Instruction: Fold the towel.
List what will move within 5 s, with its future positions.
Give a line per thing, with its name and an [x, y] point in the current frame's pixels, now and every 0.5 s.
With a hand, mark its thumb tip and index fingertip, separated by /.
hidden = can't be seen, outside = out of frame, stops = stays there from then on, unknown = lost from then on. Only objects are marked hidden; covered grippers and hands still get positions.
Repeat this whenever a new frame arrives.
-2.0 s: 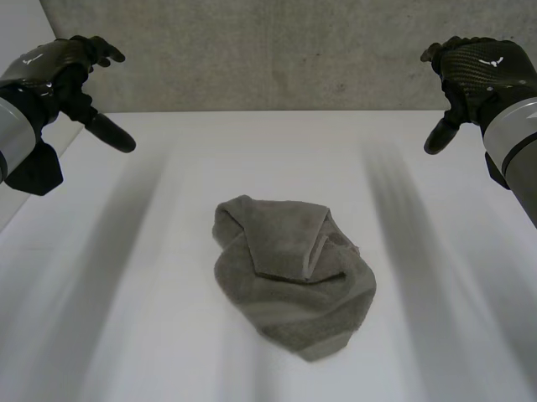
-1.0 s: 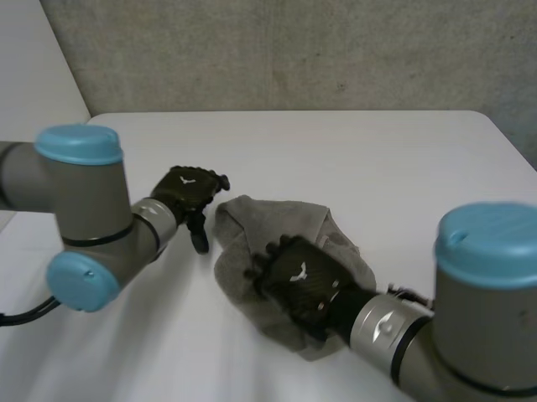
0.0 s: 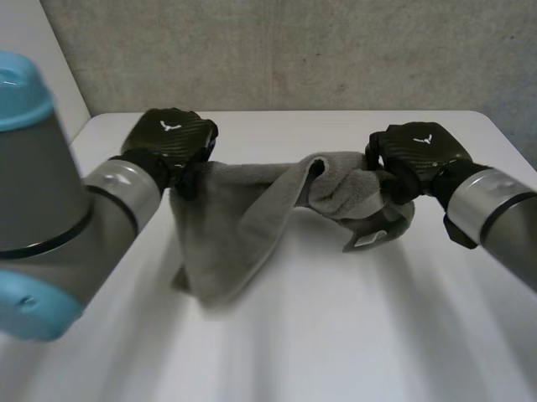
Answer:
gray towel: [273, 213] [258, 241] [256, 250] [256, 250] [257, 249] [266, 246] [296, 232] [286, 255] [289, 256] [305, 61] [265, 192]
left robot hand: [190, 193]/[206, 159] [166, 181]/[176, 146] [166, 199]/[178, 133] [150, 260]/[166, 198] [134, 310]/[156, 245] [137, 292]/[155, 249] [115, 224]/[133, 186] [135, 254]/[154, 225] [140, 239]/[159, 213] outside [162, 224]/[179, 198]
right robot hand: [395, 199]/[372, 163] [386, 183]/[364, 148] [388, 196]/[365, 137] [366, 225]/[342, 183] [360, 232]/[340, 200] [365, 225]/[347, 194] [400, 183]/[376, 151] [400, 223]/[373, 198] [394, 208]/[369, 183] outside [352, 206]/[345, 158]

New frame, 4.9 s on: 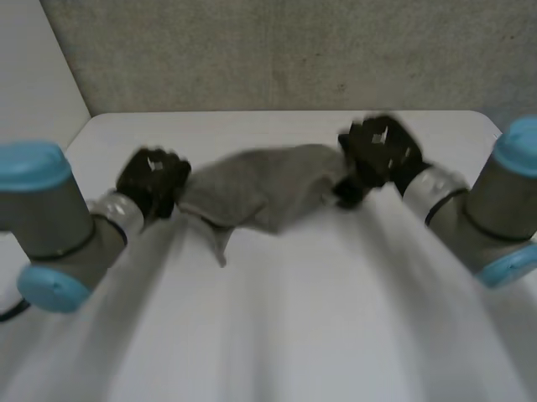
gray towel: [264, 188] [268, 204] [277, 196] [285, 214] [294, 189] [268, 94] [264, 203] [273, 172] [277, 159] [273, 100] [279, 181]
left robot hand: [164, 215]/[180, 190] [154, 260]/[175, 230] [131, 211]/[151, 181] [124, 200]/[145, 172] [132, 132]/[152, 106] [136, 141]/[151, 109] [146, 246]/[169, 218] [72, 142]/[95, 102] [124, 84]/[140, 52] [134, 114]/[154, 82] [144, 215]/[172, 183]
right robot hand: [346, 202]/[344, 151] [377, 221]/[348, 188] [412, 172]/[383, 136] [439, 164]/[407, 129] [427, 94]/[400, 59] [419, 106]/[391, 65] [385, 236]/[356, 203] [485, 126]/[450, 84] [425, 65]/[402, 25] [417, 110]/[392, 67] [434, 192]/[407, 157]

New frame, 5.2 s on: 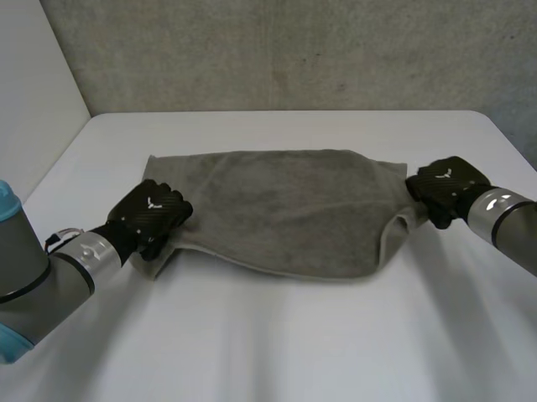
gray towel: [281, 213] [287, 226] [291, 237] [291, 237] [291, 237] [289, 234] [289, 229] [291, 215] [295, 214] [298, 229] [294, 224]
left robot hand: [149, 255]/[179, 223] [149, 279]/[187, 245] [147, 305]/[190, 263] [140, 329]/[178, 263] [139, 329]/[174, 260] [140, 315]/[166, 247] [135, 282]/[157, 245] [118, 258]/[139, 221] [111, 243]/[136, 205] [126, 245]/[154, 214] [133, 224]/[157, 175]
right robot hand: [441, 224]/[414, 193] [441, 244]/[409, 206] [447, 270]/[409, 223] [459, 310]/[417, 251] [453, 315]/[416, 262] [457, 280]/[428, 245] [452, 272]/[427, 237] [470, 256]/[444, 220] [479, 233]/[450, 197] [456, 218]/[422, 189] [422, 194]/[393, 148]

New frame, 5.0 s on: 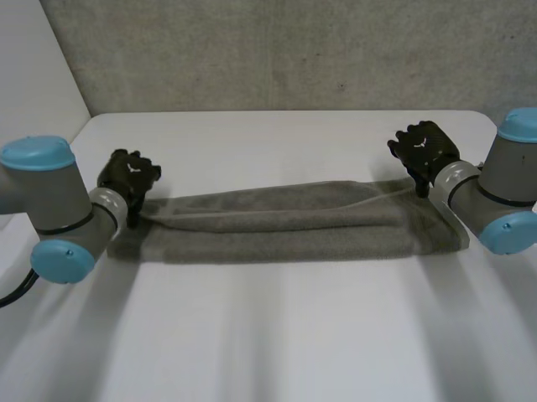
gray towel: [294, 224] [294, 224] [294, 224] [294, 224] [294, 224] [294, 223] [292, 222] [290, 222] [297, 222] [319, 223] [305, 227]
left robot hand: [133, 224]/[157, 175] [143, 225]/[167, 177] [150, 222]/[170, 186] [152, 216]/[169, 190] [151, 214]/[168, 188] [152, 217]/[169, 191] [142, 216]/[159, 178] [129, 217]/[146, 161] [125, 224]/[142, 155] [135, 243]/[149, 166] [134, 240]/[148, 160]
right robot hand: [422, 194]/[393, 148] [420, 197]/[394, 156] [416, 201]/[394, 170] [412, 195]/[395, 172] [416, 190]/[401, 166] [423, 198]/[408, 176] [433, 197]/[416, 164] [447, 197]/[428, 150] [469, 202]/[450, 152] [505, 212]/[488, 178] [361, 205]/[331, 169]

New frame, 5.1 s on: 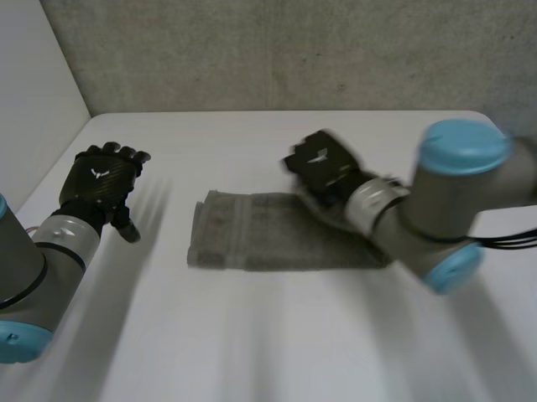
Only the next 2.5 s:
gray towel: [300, 228] [292, 228] [290, 229] [283, 228] [268, 230] [267, 236]
left robot hand: [133, 238]/[147, 157] [185, 234]/[206, 152] [214, 234]/[244, 158] [197, 229]/[224, 153] [192, 214]/[209, 129] [230, 214]/[245, 136]
right robot hand: [323, 203]/[290, 166] [332, 224]/[293, 178] [355, 246]/[318, 201] [329, 263]/[296, 223] [278, 256]/[240, 205] [326, 233]/[291, 165]

